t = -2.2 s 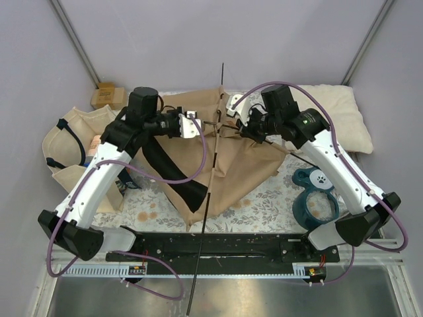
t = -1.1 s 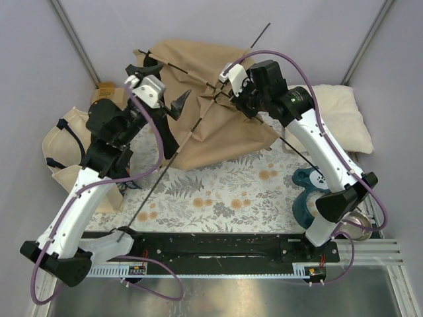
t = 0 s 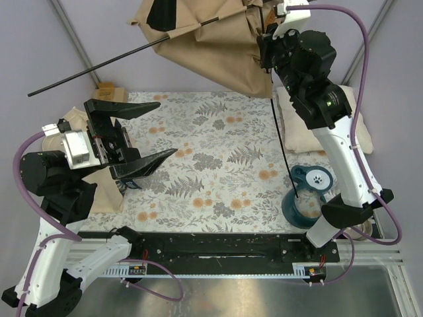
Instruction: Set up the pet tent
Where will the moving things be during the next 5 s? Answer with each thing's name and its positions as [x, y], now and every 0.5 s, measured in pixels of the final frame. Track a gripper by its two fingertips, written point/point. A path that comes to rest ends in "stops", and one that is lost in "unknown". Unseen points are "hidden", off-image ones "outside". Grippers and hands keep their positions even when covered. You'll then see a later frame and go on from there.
tan fabric pet tent with black poles: [221, 28] [231, 21] [243, 15] [259, 14] [262, 17] [249, 37] [227, 95] [222, 141] [221, 152] [221, 157] [221, 160]
teal pet bowl holder: [307, 196] [298, 194] stops
robot's left gripper: [161, 102]/[177, 144] [164, 101]/[179, 141] [166, 99]/[182, 138] [167, 98]/[183, 137] [174, 101]/[188, 138] [175, 101]/[189, 137] [178, 114]/[192, 147] [178, 123]/[190, 154] [192, 119]/[206, 140] [199, 116]/[216, 129] [206, 107]/[226, 113]
robot's right gripper: [260, 37]/[260, 37] [272, 28]/[272, 28] [288, 20]/[288, 20] [297, 25]/[297, 25] [301, 21]/[301, 21] [276, 56]/[276, 56] [247, 110]/[247, 110] [237, 152]/[237, 152] [235, 163]/[235, 163] [234, 171]/[234, 171] [234, 172]/[234, 172]

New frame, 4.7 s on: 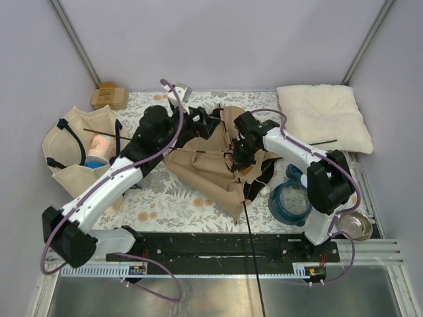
tan fabric pet tent with black poles: [221, 160] [221, 160] [221, 160] [221, 160] [220, 153] [219, 145] [217, 140] stops
robot's left gripper: [200, 111]/[220, 119] [201, 110]/[217, 113] [203, 123]/[215, 127] [207, 129]/[207, 129] [207, 134]/[207, 134] [198, 117]/[214, 122] [180, 84]/[202, 86] [169, 86]/[193, 89] [173, 127]/[193, 129] [173, 138]/[193, 138] [172, 143]/[192, 143]
robot's right gripper: [233, 171]/[233, 171] [234, 172]/[234, 172] [235, 173]/[235, 173] [233, 173]/[233, 173] [230, 167]/[230, 167] [225, 154]/[225, 154] [220, 145]/[230, 148] [225, 141]/[241, 143] [224, 225]/[236, 222] [218, 234]/[225, 232] [221, 232]/[221, 232]

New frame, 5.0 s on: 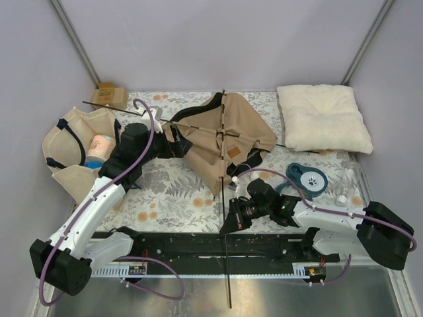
tan fabric pet tent with black poles: [219, 140] [218, 133] [217, 119] [215, 105] [216, 101] [217, 98] [216, 98] [215, 97] [217, 92] stops
robot's left gripper: [172, 143]/[192, 143] [174, 143]/[193, 143] [187, 143]/[203, 146] [202, 136]/[214, 141] [227, 135]/[228, 135] [233, 132]/[233, 132] [236, 125]/[236, 125] [235, 122]/[239, 122] [209, 129]/[219, 135] [201, 131]/[213, 138] [204, 123]/[217, 132]
robot's right gripper: [221, 232]/[221, 232] [219, 214]/[219, 214] [219, 182]/[219, 182] [219, 169]/[219, 169] [217, 166]/[217, 166] [217, 176]/[223, 174] [226, 196]/[228, 195] [228, 193]/[228, 193] [230, 180]/[230, 180] [228, 174]/[228, 174] [227, 174]/[227, 174]

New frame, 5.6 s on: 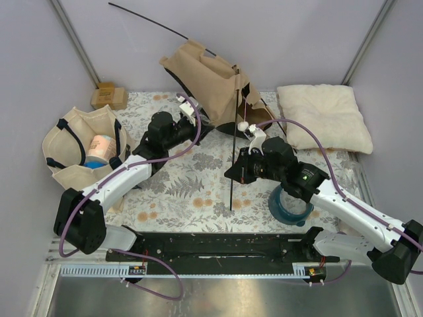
tan fabric pet tent with black poles: [217, 90] [220, 85] [226, 81] [229, 80] [231, 80] [232, 79] [234, 81] stops
robot's left gripper: [214, 126]/[214, 126] [215, 127]/[215, 127] [209, 129]/[209, 129] [201, 139]/[201, 139] [203, 135]/[203, 135] [203, 129]/[204, 129] [204, 133]/[204, 133] [204, 133]/[204, 133] [201, 136]/[201, 136] stops
robot's right gripper: [226, 173]/[226, 173] [214, 154]/[214, 154] [209, 127]/[209, 127] [209, 114]/[209, 114] [209, 102]/[209, 102] [208, 101]/[208, 101] [198, 118]/[203, 117] [197, 134]/[197, 134] [202, 131]/[202, 131] [206, 126]/[206, 126] [207, 122]/[207, 122]

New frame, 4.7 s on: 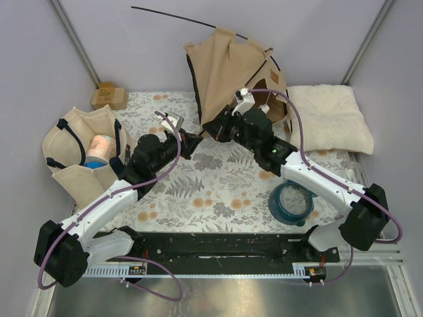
tan fabric pet tent with black poles: [235, 83] [236, 83] [236, 83] [236, 83] [236, 83] [236, 83] [235, 84] [235, 84] [235, 83] [230, 91] [217, 114]
robot's left gripper: [201, 137]/[201, 137] [201, 138]/[201, 138] [202, 137]/[202, 137] [202, 138]/[202, 138] [202, 138]/[202, 138] [201, 138]/[201, 139] [201, 140]/[201, 140] [202, 142]/[202, 142] [200, 143]/[203, 145] [176, 130]/[190, 137] [179, 122]/[195, 128]
robot's right gripper: [206, 123]/[206, 123] [207, 121]/[207, 121] [207, 120]/[207, 120] [208, 120]/[208, 120] [208, 120]/[208, 120] [208, 121]/[208, 121] [205, 124]/[205, 124] [204, 126]/[204, 126] [202, 130]/[202, 130] [198, 138]/[201, 137] [209, 145]/[224, 140]

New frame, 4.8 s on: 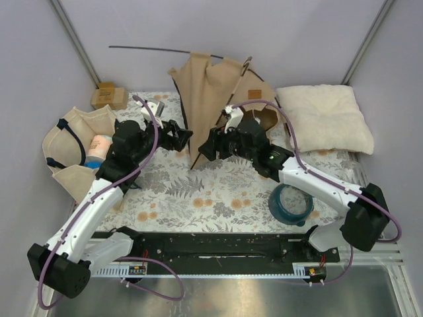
tan fabric pet tent with black poles: [223, 106] [210, 124] [206, 124] [198, 121] [194, 102] [196, 113] [203, 129] [198, 119] [194, 111] [193, 107] [194, 104]
robot's left gripper: [175, 125]/[192, 131] [184, 123]/[200, 128] [191, 122]/[191, 122] [182, 113]/[182, 113] [166, 93]/[166, 93] [176, 85]/[179, 87] [157, 82]/[174, 88] [155, 112]/[173, 117] [199, 157]/[212, 164] [212, 153]/[213, 154] [210, 156]/[210, 156]
robot's right gripper: [199, 148]/[212, 143] [227, 137]/[245, 133] [242, 132]/[261, 130] [254, 136]/[274, 133] [250, 152]/[266, 147] [258, 165]/[258, 165] [244, 177]/[244, 177] [227, 167]/[227, 167] [219, 147]/[219, 147] [217, 145]/[217, 145] [214, 133]/[214, 133]

